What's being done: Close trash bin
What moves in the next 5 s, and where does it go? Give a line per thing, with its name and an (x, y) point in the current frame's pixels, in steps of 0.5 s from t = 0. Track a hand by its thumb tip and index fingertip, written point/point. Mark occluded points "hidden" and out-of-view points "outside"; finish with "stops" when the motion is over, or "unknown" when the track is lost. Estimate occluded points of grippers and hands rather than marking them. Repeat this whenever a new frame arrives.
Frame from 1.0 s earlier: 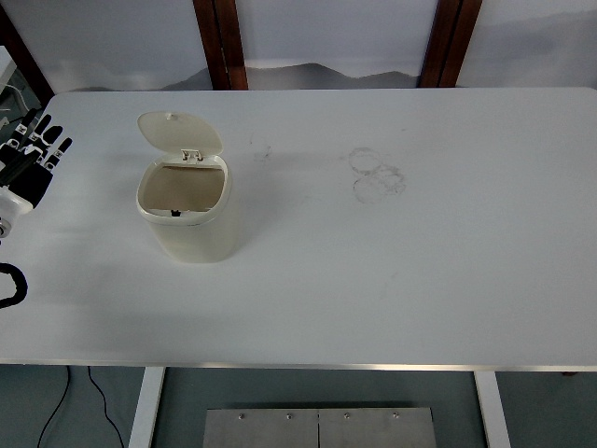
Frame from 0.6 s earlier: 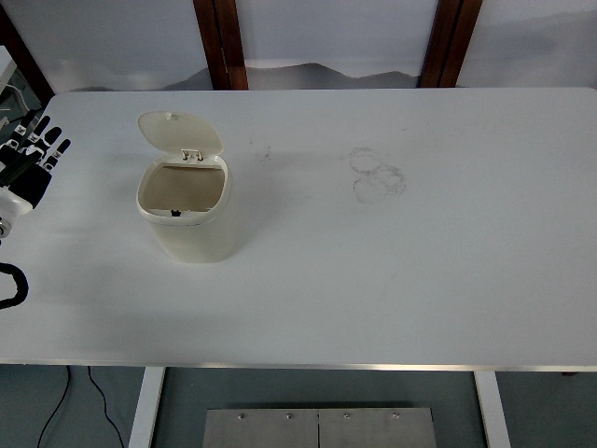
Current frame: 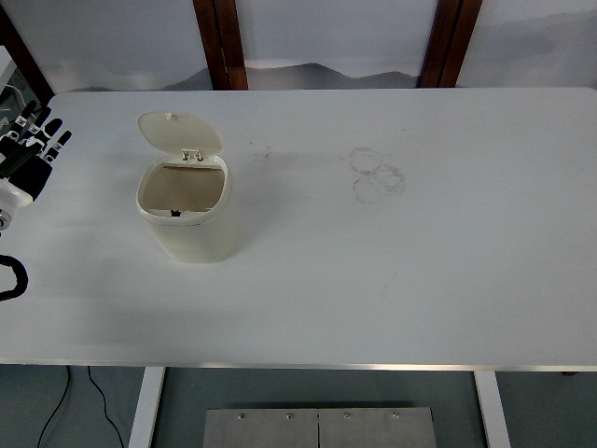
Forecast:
cream trash bin lid: (180, 134) (180, 134) (180, 134) (180, 134) (180, 134) (180, 134) (180, 134) (180, 134) (179, 146) (180, 169) (183, 183)
black and white robot hand: (39, 146)/(35, 103) (51, 145)/(49, 100) (92, 111)/(66, 81) (103, 110)/(85, 63) (119, 121)/(125, 55) (122, 133)/(146, 56) (133, 154)/(162, 83) (152, 168)/(185, 96) (176, 192)/(219, 118) (172, 218)/(220, 147) (164, 238)/(214, 170)

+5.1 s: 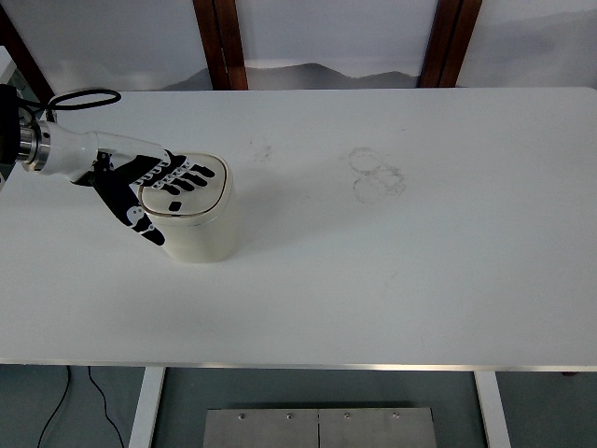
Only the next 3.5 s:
black and white robot hand: (163, 243)/(214, 175) (157, 248)/(206, 182) (163, 207)/(205, 142) (152, 135)/(172, 77) (98, 94)/(98, 46) (30, 118)/(27, 74) (21, 118)/(16, 73) (22, 129)/(16, 87)

